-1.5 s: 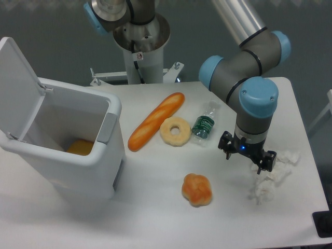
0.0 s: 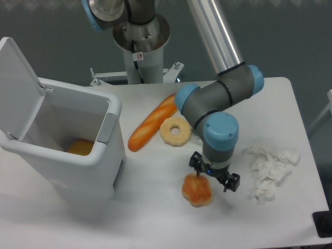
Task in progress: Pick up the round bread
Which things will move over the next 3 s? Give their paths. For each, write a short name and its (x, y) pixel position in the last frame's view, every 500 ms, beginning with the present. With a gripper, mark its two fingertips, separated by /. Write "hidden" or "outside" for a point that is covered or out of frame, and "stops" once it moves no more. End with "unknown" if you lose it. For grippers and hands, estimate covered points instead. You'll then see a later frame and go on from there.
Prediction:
round knotted bread roll: (197, 190) (197, 190) (197, 190) (201, 191) (205, 192) (217, 188) (230, 182)
gripper: (225, 189)/(200, 175) (214, 189)/(192, 176) (211, 187)/(192, 175) (203, 182)/(201, 181) (205, 181)/(205, 181) (216, 180)/(216, 180) (230, 170)/(230, 170)

